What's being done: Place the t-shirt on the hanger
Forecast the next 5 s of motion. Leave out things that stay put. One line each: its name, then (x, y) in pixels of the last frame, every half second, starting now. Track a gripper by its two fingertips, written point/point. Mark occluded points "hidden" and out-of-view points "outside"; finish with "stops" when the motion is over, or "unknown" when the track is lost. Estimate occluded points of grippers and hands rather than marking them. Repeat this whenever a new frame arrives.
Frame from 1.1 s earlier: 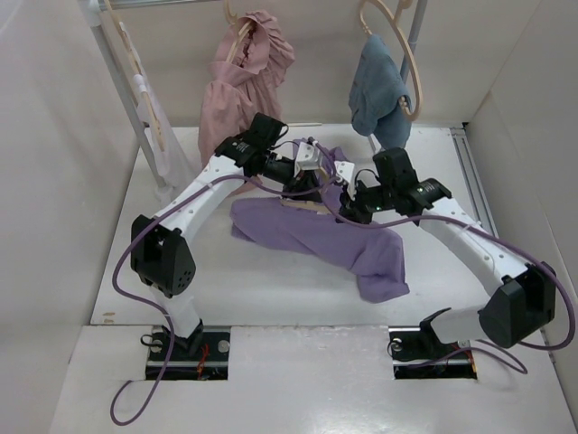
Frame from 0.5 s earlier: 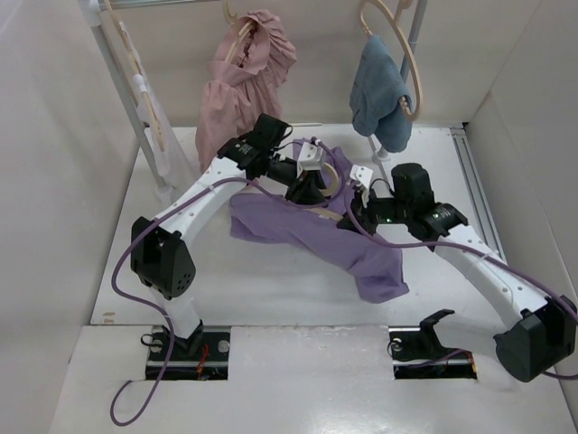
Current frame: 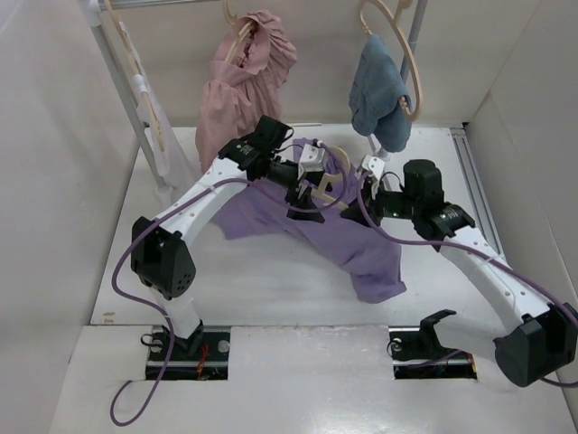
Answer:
purple t-shirt: (318, 220) (334, 206) (351, 192) (343, 139) (328, 98) (321, 86) (320, 89) (327, 96) (330, 100) stops
beige hanger for the purple t-shirt: (329, 191) (339, 170) (350, 146) (345, 82) (334, 29) (330, 11) (327, 14) (329, 23) (330, 28) stops
robot's left gripper: (332, 190)/(325, 220) (313, 165)/(321, 198) (289, 136)/(311, 167) (265, 142)/(295, 166) (257, 152)/(288, 176) (254, 156)/(285, 179) (253, 157)/(284, 180) (252, 158)/(283, 182) (237, 182)/(271, 195) (210, 220)/(244, 220) (198, 221)/(232, 214)
robot's right gripper: (340, 213)/(340, 212) (349, 206)/(350, 204) (370, 180)/(371, 179) (361, 111)/(363, 110) (339, 61)/(341, 61) (332, 44)/(334, 43) (328, 48)/(335, 47) (331, 68)/(370, 60) (413, 131)/(457, 131) (440, 200)/(472, 219) (429, 200)/(458, 220)

